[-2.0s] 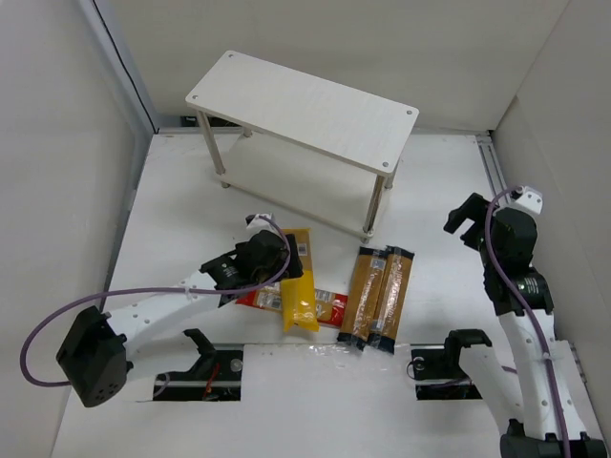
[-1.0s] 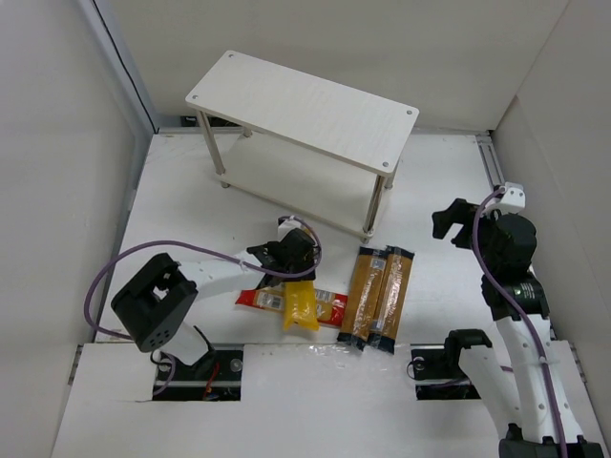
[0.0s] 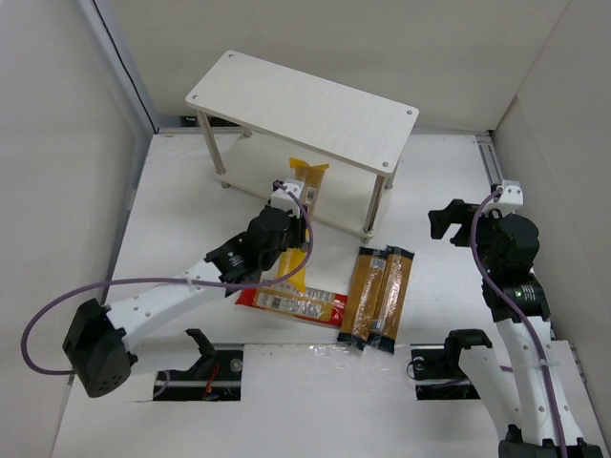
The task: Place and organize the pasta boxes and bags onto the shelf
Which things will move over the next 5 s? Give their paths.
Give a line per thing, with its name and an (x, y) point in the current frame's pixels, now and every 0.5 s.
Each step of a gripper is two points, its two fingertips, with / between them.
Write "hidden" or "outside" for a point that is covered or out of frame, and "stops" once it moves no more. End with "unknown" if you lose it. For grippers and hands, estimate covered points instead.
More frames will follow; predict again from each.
yellow spaghetti bag: (301, 225) (322, 203) (338, 197) stops
red spaghetti bag: (292, 302) (292, 302) (292, 302) (292, 302) (292, 302) (292, 302) (292, 302) (294, 299) (296, 275) (284, 217) (270, 190)
robot's left gripper: (295, 217)/(305, 220) (317, 198)/(325, 201) (324, 173)/(355, 180) (285, 257)/(317, 245) (286, 322)/(312, 295) (286, 330)/(309, 300) (282, 319)/(302, 289) (287, 309)/(299, 289) (296, 293)/(301, 285) (283, 217)/(290, 214) (264, 193)/(271, 192)
robot's right gripper: (431, 211)/(465, 214) (431, 211)/(464, 214) (430, 212)/(463, 214) (431, 214)/(464, 217) (430, 218)/(463, 221) (423, 221)/(456, 221) (424, 221)/(456, 221) (423, 221)/(456, 221) (432, 219)/(466, 220) stops

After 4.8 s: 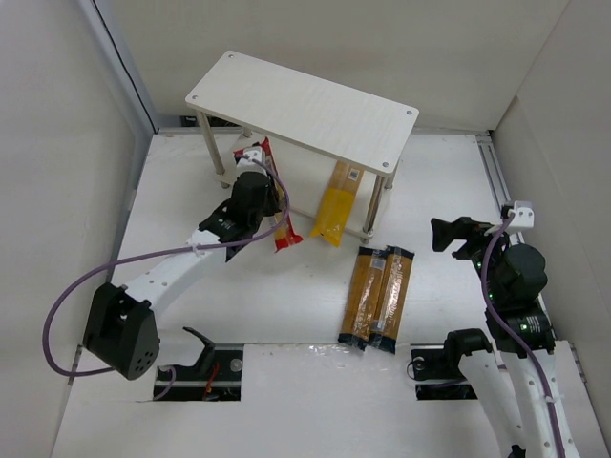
red spaghetti bag: (268, 195) (274, 180) (280, 166) (287, 171) (293, 176) stops
dark blue spaghetti bag: (363, 298) (363, 298) (363, 298) (363, 298) (363, 298) (363, 298) (363, 298) (363, 297) (364, 291) (357, 290) (368, 277)
robot's left gripper: (267, 194)/(275, 193) (273, 178)/(280, 178) (278, 161)/(283, 159) (278, 165)/(302, 160) (273, 192)/(302, 189) (325, 260)/(356, 274) (343, 294)/(373, 312) (354, 293)/(372, 303) (355, 288)/(373, 297) (357, 293)/(365, 297) (370, 260)/(378, 266)
robot's right gripper: (434, 218)/(468, 220) (435, 218)/(470, 220) (439, 217)/(473, 220) (441, 217)/(476, 220) (440, 217)/(475, 222) (439, 218)/(473, 225) (439, 218)/(473, 225) (439, 218)/(473, 225) (439, 218)/(473, 224) (440, 218)/(474, 225) (454, 218)/(489, 227)

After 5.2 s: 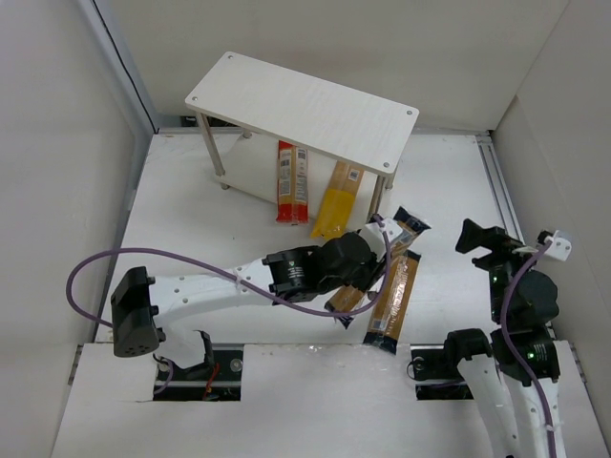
dark blue spaghetti bag: (378, 267) (401, 228) (375, 129) (333, 109) (327, 109) (327, 119) stops
dark blue spaghetti bag: (392, 300) (392, 300) (392, 300) (392, 300) (392, 300) (392, 300) (392, 300) (392, 300) (392, 300) (395, 283) (398, 265)
robot's left gripper: (374, 261)/(382, 268) (395, 223)/(402, 232) (366, 125)/(377, 132) (320, 99)/(331, 103) (324, 100)/(334, 104) (310, 91)/(351, 103) (333, 100)/(381, 118) (382, 246)/(414, 272) (384, 282)/(411, 305) (398, 288)/(402, 291) (397, 267)/(403, 274)
robot's right gripper: (469, 219)/(502, 232) (484, 223)/(514, 243) (485, 222)/(515, 243) (483, 222)/(513, 243) stops

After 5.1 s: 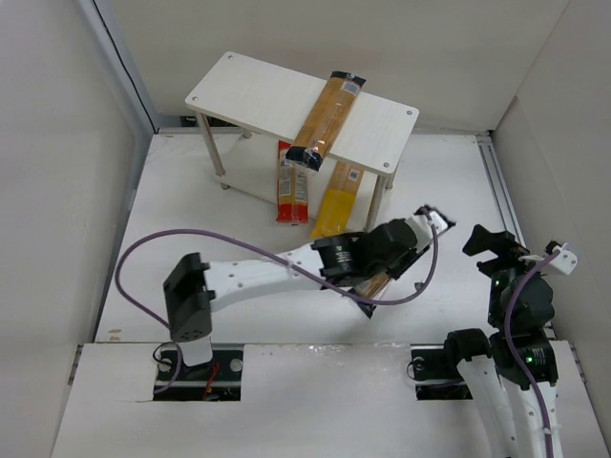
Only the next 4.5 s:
dark blue spaghetti bag: (399, 260) (357, 137) (262, 83) (269, 80) (266, 93) stops
robot's left gripper: (403, 249)/(410, 257) (355, 124)/(365, 131) (260, 71)/(271, 75) (259, 59)/(286, 71) (219, 49)/(267, 56) (216, 171)/(257, 171) (260, 238)/(294, 237) (261, 235)/(294, 231) (229, 222)/(260, 212) (227, 227)/(259, 215)
robot's right gripper: (479, 225)/(509, 245) (479, 225)/(510, 244) (471, 222)/(503, 237) (468, 221)/(501, 235) (464, 220)/(497, 232) (448, 219)/(482, 227) stops

